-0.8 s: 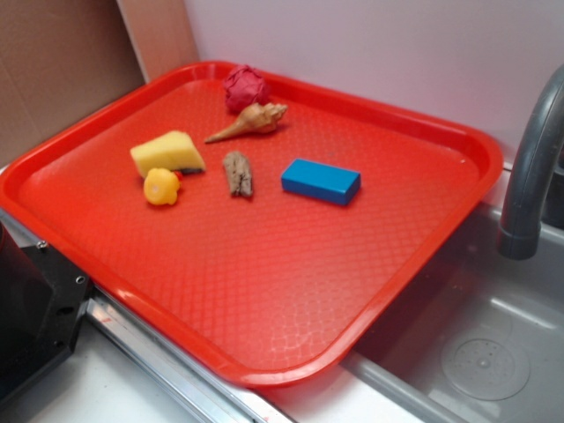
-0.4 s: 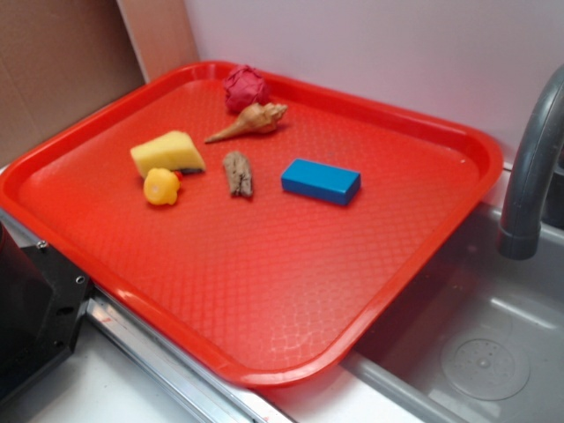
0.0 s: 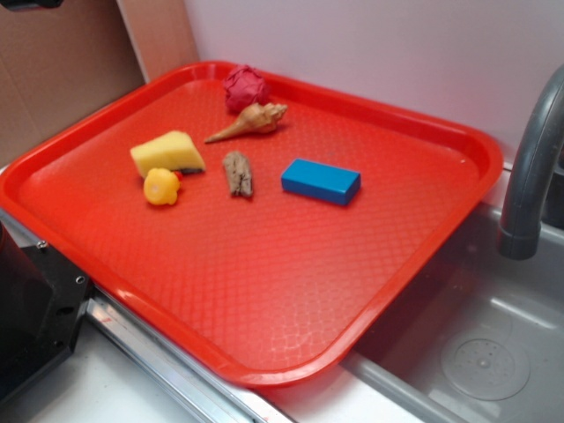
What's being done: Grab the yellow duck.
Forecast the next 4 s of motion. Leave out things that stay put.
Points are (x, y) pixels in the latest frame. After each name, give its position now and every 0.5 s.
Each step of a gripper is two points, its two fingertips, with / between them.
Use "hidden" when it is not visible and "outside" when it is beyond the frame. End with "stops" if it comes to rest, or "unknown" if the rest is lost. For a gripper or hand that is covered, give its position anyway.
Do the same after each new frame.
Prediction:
yellow rubber duck: (162, 187) (162, 187) (162, 187) (162, 187) (162, 187) (162, 187) (160, 177) (151, 140) (142, 91)
robot's right gripper: outside/(49, 5) outside/(84, 25) (64, 118)/(138, 86) (109, 158)/(176, 132) (131, 187)/(196, 167) (147, 186)/(195, 174) (154, 184)/(192, 174) (148, 139)/(187, 129) (129, 61)/(172, 54)

